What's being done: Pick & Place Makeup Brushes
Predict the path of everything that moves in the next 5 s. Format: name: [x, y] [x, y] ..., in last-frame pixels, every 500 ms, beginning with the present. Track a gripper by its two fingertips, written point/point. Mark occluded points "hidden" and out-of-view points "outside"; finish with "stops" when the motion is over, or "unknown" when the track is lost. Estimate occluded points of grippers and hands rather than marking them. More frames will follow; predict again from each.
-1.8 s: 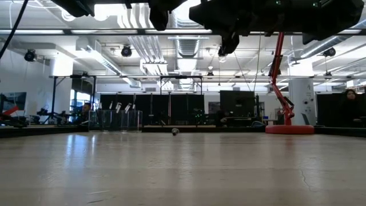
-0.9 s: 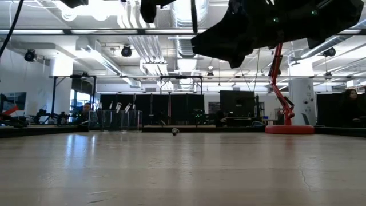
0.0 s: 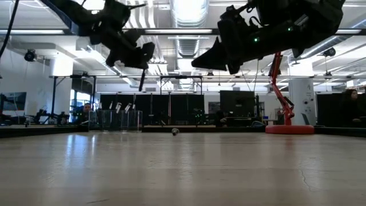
black makeup brush with silver ferrule: [144, 71] [132, 91] [134, 104] [135, 112] [135, 115] stops
robot's left gripper: [146, 67]/[148, 67] [133, 83]/[134, 82] [138, 97]/[140, 97] [135, 105]/[138, 105] [134, 100]/[138, 99] [146, 76]/[146, 76] [148, 74]/[148, 74] [150, 82]/[150, 82] [150, 87]/[150, 87] stops
robot's right gripper: [192, 64]/[192, 64] [191, 62]/[191, 62] [187, 54]/[187, 54] [188, 56]/[188, 56] [188, 57]/[188, 57] [203, 62]/[203, 62] [263, 92]/[263, 92] outside outside outside outside

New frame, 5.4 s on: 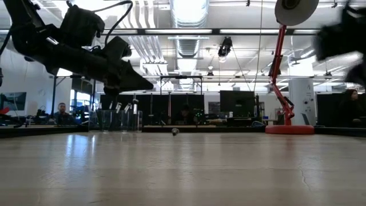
slim black makeup brush: hidden [217, 57] [204, 36] [198, 26] [198, 28] [178, 51] [149, 73] [137, 90] [138, 110] [139, 115] [139, 115]
robot's left gripper: [152, 87]/[152, 87] [172, 47]/[172, 42] [188, 40]/[187, 35] [195, 25]/[194, 19] [198, 18]/[198, 17] [185, 39]/[185, 39] [150, 73]/[151, 73] [136, 86]/[137, 86] [136, 101]/[136, 101] [132, 98]/[135, 97] [142, 87]/[142, 87]
robot's right gripper: outside [219, 53]/[219, 53] [199, 3]/[199, 3] outside outside [205, 18]/[205, 19] [217, 46]/[217, 46] [216, 44]/[216, 44] [216, 44]/[216, 44] [216, 44]/[216, 44] [218, 58]/[218, 58]

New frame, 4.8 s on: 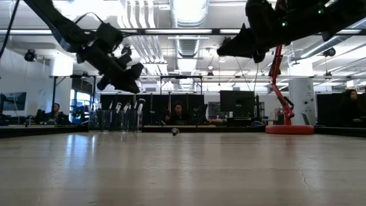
thick black powder brush: [175, 132] [175, 132] [175, 132] [175, 132] [176, 127] [178, 103] [180, 80] [182, 60] [183, 59] [189, 63] [190, 65]
robot's left gripper: [136, 92]/[138, 91] [146, 90]/[146, 90] [166, 112]/[166, 112] [170, 128]/[175, 127] [169, 134]/[175, 134] [156, 146]/[157, 146] [163, 105]/[164, 104] [172, 67]/[172, 66] [175, 63]/[175, 61] [180, 74]/[182, 70] [192, 64]/[193, 59]
robot's right gripper: [217, 52]/[217, 52] [218, 61]/[218, 61] [217, 65]/[217, 65] [217, 66]/[217, 66] [217, 66]/[217, 66] [219, 69]/[219, 69] [217, 68]/[217, 68] [195, 54]/[198, 60] [186, 41]/[189, 46] [183, 47]/[183, 47] [173, 38]/[173, 38]

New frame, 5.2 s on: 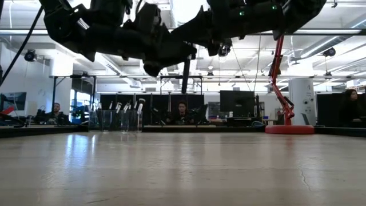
thick black powder brush: [187, 65] [186, 65] [166, 71] [146, 77] [136, 87] [132, 102] [132, 113] stops
robot's left gripper: [193, 58]/[194, 53] [193, 54]/[194, 53] [181, 73]/[182, 72] [150, 78]/[151, 78] [136, 86]/[137, 86] [134, 99]/[135, 99] [132, 105]/[136, 104] [130, 90]/[135, 89] [127, 70]/[127, 70] [114, 57]/[114, 57] [105, 70]/[105, 70]
robot's right gripper: [172, 34]/[172, 34] [173, 33]/[173, 34] [195, 22]/[196, 27] [215, 58]/[215, 58] [211, 48]/[211, 48] [211, 46]/[211, 46] [211, 49]/[211, 49] [213, 52]/[213, 52] [242, 50]/[242, 50] [272, 42]/[272, 42] [281, 59]/[281, 59]

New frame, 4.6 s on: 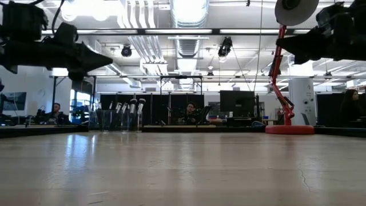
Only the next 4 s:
robot's left gripper: [112, 60]/[112, 60] [102, 76]/[102, 76] [99, 71]/[99, 71] [100, 77]/[100, 77] stops
robot's right gripper: [276, 42]/[276, 42] [281, 60]/[281, 60] [279, 66]/[279, 66] stops

